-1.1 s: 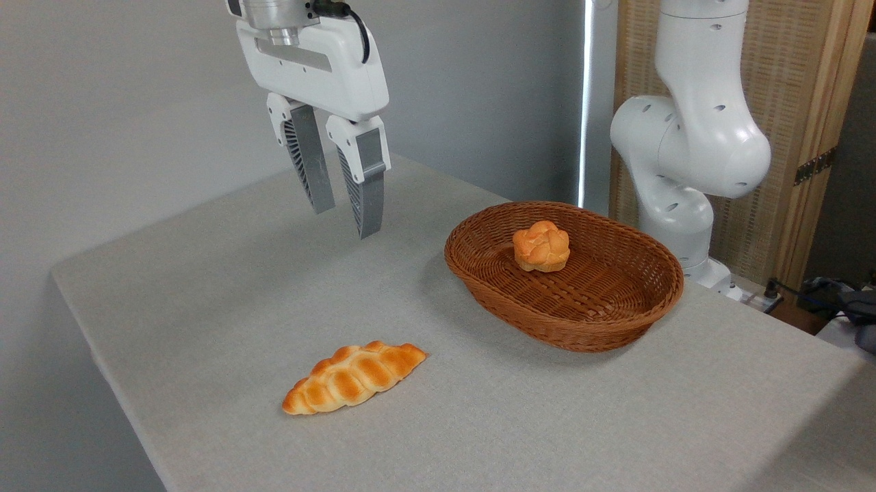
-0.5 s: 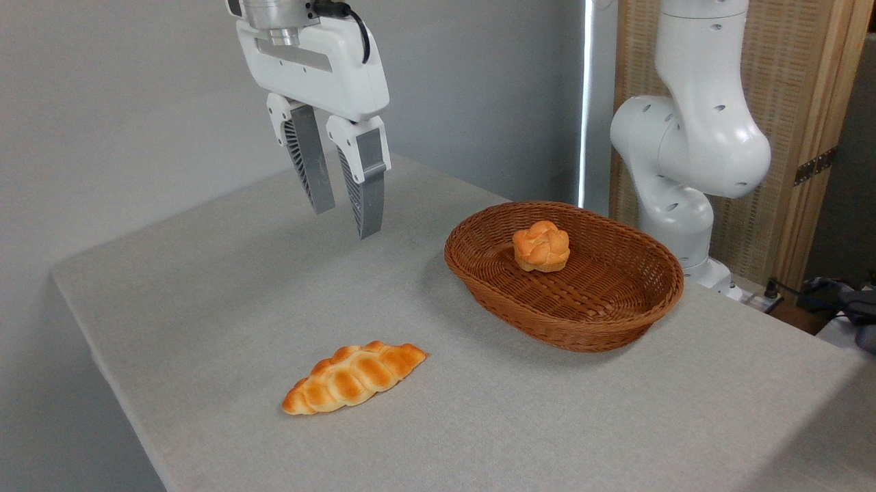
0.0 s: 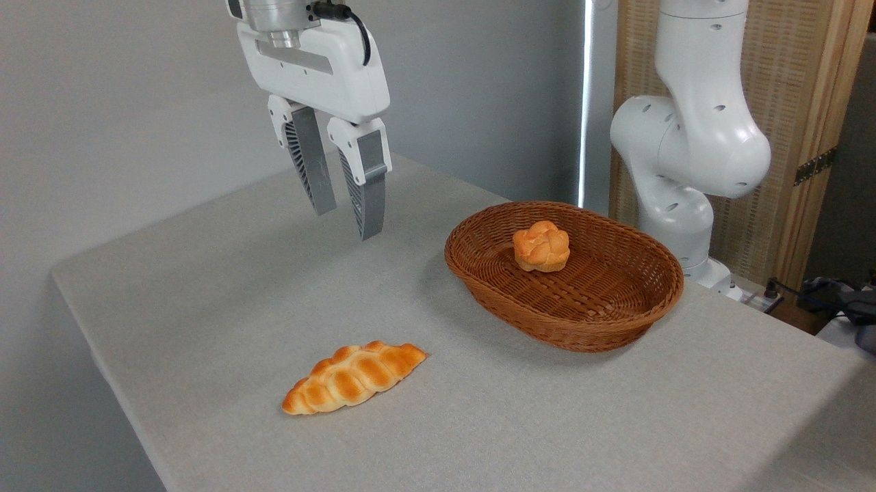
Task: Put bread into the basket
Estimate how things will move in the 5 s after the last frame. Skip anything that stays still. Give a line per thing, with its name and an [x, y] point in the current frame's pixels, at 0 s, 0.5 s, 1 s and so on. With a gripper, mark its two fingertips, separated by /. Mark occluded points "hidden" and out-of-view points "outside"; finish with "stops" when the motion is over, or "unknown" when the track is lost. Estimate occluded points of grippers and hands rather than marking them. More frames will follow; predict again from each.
long golden croissant bread: [353, 377] [353, 377] [353, 377] [353, 377] [353, 377] [353, 377] [353, 377] [352, 376] [355, 377] [353, 376] [378, 332]
white gripper with gray fingers: [326, 212]/[370, 238] [332, 219]/[377, 245] [352, 256]/[399, 284] [375, 294]/[418, 325] [396, 319]/[430, 354] [381, 330]/[412, 369] [358, 341]/[385, 380] [347, 359]/[370, 400] [342, 365]/[365, 404] [344, 368]/[362, 399] [370, 328]/[385, 349]

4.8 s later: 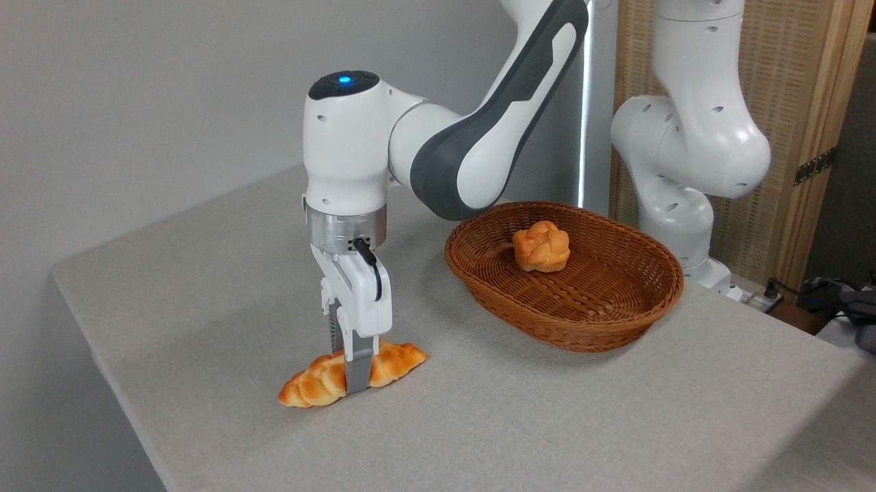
long golden croissant bread: [350, 373] [419, 269] [542, 243] [564, 252] [574, 262] [578, 273] [582, 284] stops
white gripper with gray fingers: [344, 370]/[357, 392] [409, 264]/[426, 284] [532, 242]/[550, 260] [553, 252]/[573, 269] [550, 248]/[575, 268] [531, 234]/[563, 259] [511, 221]/[552, 250] [429, 200]/[471, 232] [329, 211]/[370, 244] [334, 208]/[374, 239] [344, 209]/[387, 241]

